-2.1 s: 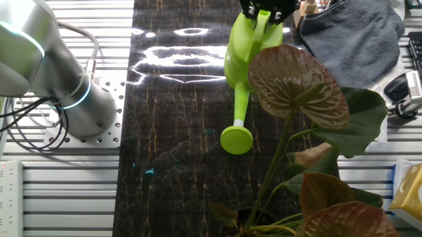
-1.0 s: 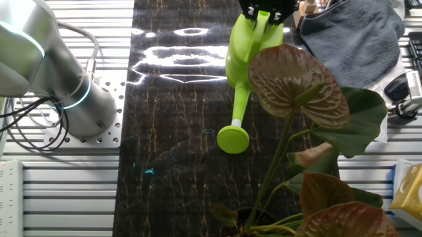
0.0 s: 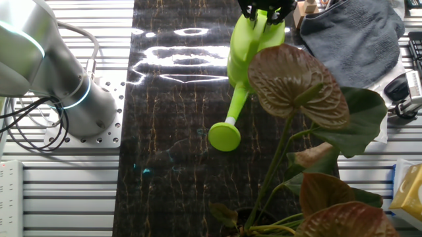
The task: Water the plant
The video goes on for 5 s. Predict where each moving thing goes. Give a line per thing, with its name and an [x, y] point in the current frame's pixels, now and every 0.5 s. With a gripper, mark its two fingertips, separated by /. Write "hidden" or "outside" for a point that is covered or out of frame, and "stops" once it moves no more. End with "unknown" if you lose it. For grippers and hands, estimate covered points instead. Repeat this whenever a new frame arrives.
green watering can: [248, 70] [253, 71] [256, 72] stops

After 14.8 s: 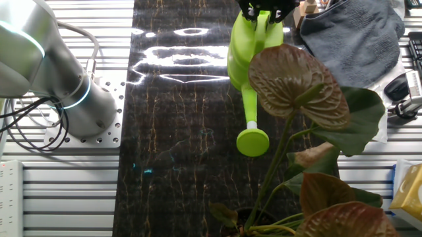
green watering can: [254, 72] [255, 72] [256, 72] [256, 72] [256, 72] [256, 71] [256, 70] [258, 73] [259, 77] [257, 80] [257, 86]
gripper: [255, 28]/[263, 28] [254, 28]/[262, 29] [255, 28]/[263, 28] [255, 28]/[263, 29] [255, 28]/[263, 29] [255, 29]/[263, 29] [255, 27]/[263, 27] [254, 30]/[262, 30] [254, 34]/[262, 33] [251, 38]/[259, 37] [250, 44]/[258, 43]

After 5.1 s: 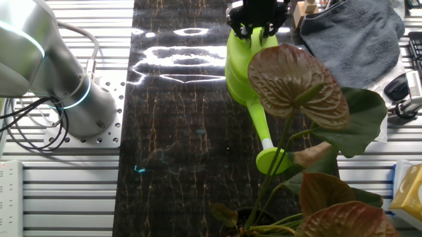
green watering can: [256, 88] [256, 88] [255, 90] [254, 92] [252, 93] [250, 96] [248, 98] stops
gripper: [250, 44]/[258, 43] [249, 44]/[257, 43] [249, 45]/[257, 44] [247, 47]/[255, 46] [245, 49]/[253, 48] [243, 51]/[251, 50] [240, 53]/[248, 52] stops

